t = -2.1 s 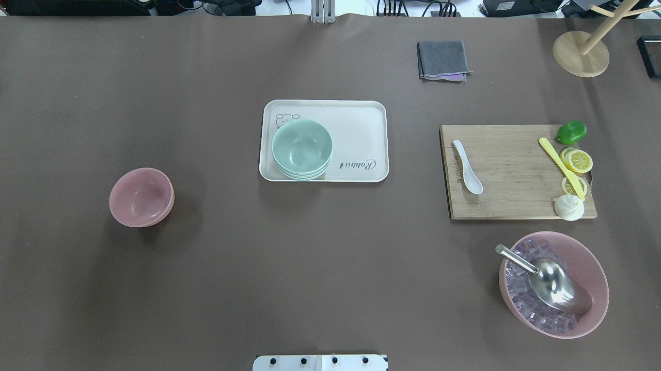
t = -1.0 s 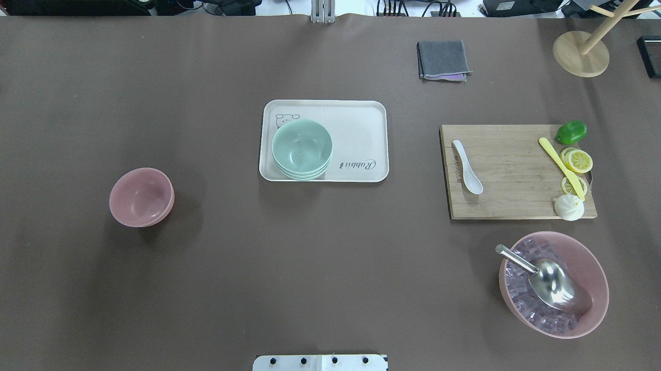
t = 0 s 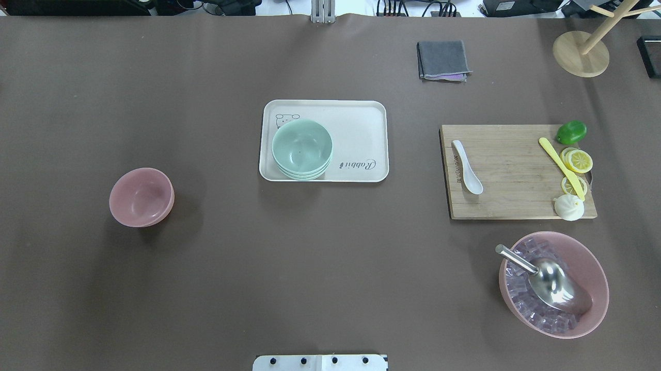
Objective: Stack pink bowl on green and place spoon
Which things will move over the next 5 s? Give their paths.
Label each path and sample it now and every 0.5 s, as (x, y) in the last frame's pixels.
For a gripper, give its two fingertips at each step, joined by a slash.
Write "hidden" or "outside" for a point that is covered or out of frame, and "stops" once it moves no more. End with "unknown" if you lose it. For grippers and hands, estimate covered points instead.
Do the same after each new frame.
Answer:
robot's left gripper: outside outside outside outside outside outside (27, 125)/(68, 123) (88, 178)/(125, 171) (90, 198)/(126, 192) (106, 203)/(124, 200) (113, 206)/(114, 206)

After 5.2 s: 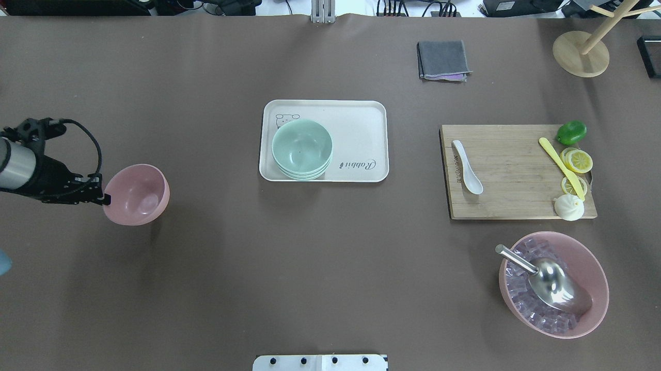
small pink bowl: (136, 195) (138, 137) (142, 96) (150, 87) (153, 86) (154, 86) (155, 84) (180, 79) (248, 90) (291, 116) (296, 127)
white ceramic spoon: (469, 170) (469, 170) (469, 170) (469, 170) (469, 170) (469, 170) (469, 167) (476, 151) (497, 114) (510, 94) (510, 93)
robot's left gripper: (106, 200)/(107, 199) (94, 136)/(95, 135) (111, 110)/(113, 109) (118, 101)/(120, 100) (121, 100)/(123, 99) (121, 100)/(123, 99) (121, 100)/(122, 99) (143, 91)/(144, 90) (223, 105)/(224, 104) (268, 134)/(269, 134) (276, 147)/(277, 147)
robot's right gripper: outside (615, 101)/(653, 100) (503, 121)/(542, 117) (461, 151)/(496, 145) (454, 153)/(484, 147) (452, 154)/(474, 150) (457, 155)/(466, 153) (461, 137)/(468, 137) (491, 90)/(498, 91) (501, 75)/(508, 75) (500, 73)/(507, 74)

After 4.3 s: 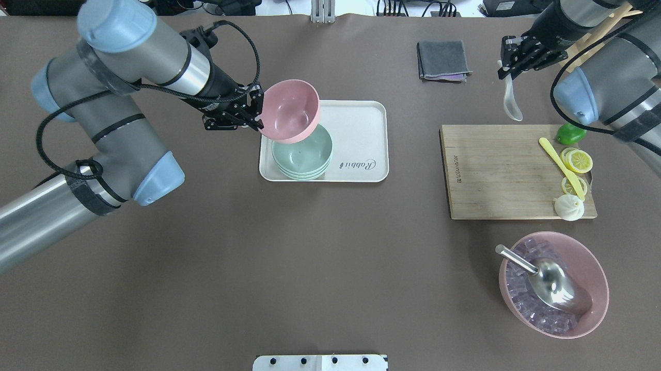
small pink bowl: (289, 111) (294, 123) (300, 135) (303, 145) stops
white ceramic spoon: (510, 95) (510, 93) (509, 92) (508, 90) (468, 94) (385, 105) (350, 119) (315, 133) (307, 135) stops
robot's left gripper: (258, 126)/(259, 125) (275, 145)/(276, 144) (275, 150)/(276, 150) (272, 151)/(276, 149) (236, 126)/(269, 104) (112, 79)/(148, 60) (60, 94)/(97, 83) (56, 99)/(93, 88) (56, 100)/(92, 90) (3, 85)/(42, 74) outside
robot's right gripper: (500, 77)/(507, 77) (500, 74)/(507, 74) (499, 72)/(506, 73) (499, 72)/(506, 73) (478, 65)/(485, 66) (357, 90)/(365, 91) (310, 113)/(318, 115) (306, 113)/(314, 115) (294, 104)/(325, 111) (343, 98)/(385, 106) (537, 85)/(585, 75)

